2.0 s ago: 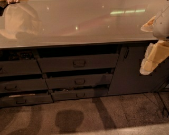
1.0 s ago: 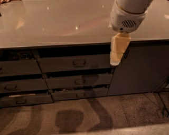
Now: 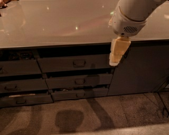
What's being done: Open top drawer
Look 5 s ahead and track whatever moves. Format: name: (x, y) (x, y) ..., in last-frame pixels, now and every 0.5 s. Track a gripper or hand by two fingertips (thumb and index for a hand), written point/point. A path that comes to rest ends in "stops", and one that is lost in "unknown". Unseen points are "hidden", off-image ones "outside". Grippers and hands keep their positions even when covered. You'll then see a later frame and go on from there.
robot gripper with yellow fingers: (113, 65)/(110, 25) (115, 66)/(113, 30) (117, 68)/(117, 35) (116, 71)/(116, 41) (115, 73)/(116, 47) (107, 75)/(107, 49) (101, 78)/(100, 52) (103, 83)/(99, 54) (103, 84)/(97, 54) (103, 82)/(98, 53) (106, 76)/(104, 51)

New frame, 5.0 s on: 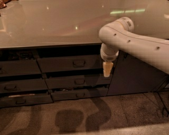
robot gripper with yellow fingers: (106, 76)/(104, 51) (106, 74)/(103, 49) (105, 71)/(103, 48) (100, 75)/(96, 51) (96, 79)/(89, 55) (96, 79)/(89, 55) (97, 80)/(90, 56) (97, 80)/(90, 57) (97, 81)/(89, 57) (97, 81)/(89, 58) (98, 78)/(91, 56)
human hand: (6, 6)/(1, 8) (6, 6)/(1, 8) (6, 6)/(1, 8) (7, 6)/(2, 8) (7, 6)/(3, 7) (5, 5)/(2, 6) (3, 4)/(1, 6) stops

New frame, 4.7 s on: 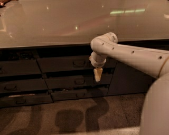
robot gripper with yellow fingers: (98, 81)/(90, 58) (98, 77)/(91, 55) (99, 76)/(92, 53) (100, 75)/(93, 52) (100, 74)/(94, 52) (101, 74)/(95, 52) (102, 75)/(97, 53) (104, 75)/(100, 54) (102, 70)/(100, 57) (101, 65)/(101, 60) (101, 64)/(101, 61)

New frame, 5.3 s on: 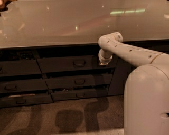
dark gray drawer: (78, 62) (78, 62) (78, 62) (78, 62) (78, 62) (78, 63) (78, 64) (78, 66) stops
robot gripper with yellow fingers: (101, 64)/(101, 61) (101, 63)/(101, 61) (102, 63)/(101, 60) (102, 63)/(101, 60) (102, 62)/(101, 60) (102, 62)/(101, 59) (102, 62)/(102, 59) (109, 58)/(109, 56) (112, 59)/(112, 57) (112, 60)/(111, 57) (113, 63)/(111, 53)

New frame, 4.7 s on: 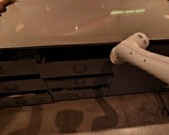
robot gripper with yellow fingers: (112, 60)/(111, 57) (113, 64)/(111, 52) (114, 68)/(111, 47) (114, 69)/(111, 45) (114, 65)/(111, 50) (113, 60)/(112, 55) (109, 58)/(108, 56) (105, 57)/(104, 55) (106, 56)/(106, 54) (105, 55)/(104, 53) (103, 55)/(102, 52)

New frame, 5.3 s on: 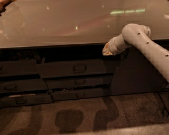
robot gripper with yellow fingers: (104, 54)/(103, 52) (105, 56)/(105, 54) (103, 61)/(102, 59) (103, 60)/(102, 58) (102, 60)/(102, 57) (102, 60)/(101, 57) (101, 60)/(101, 58) (102, 57)/(101, 55) (103, 57)/(102, 55) (104, 59)/(103, 56) (105, 60)/(104, 57)

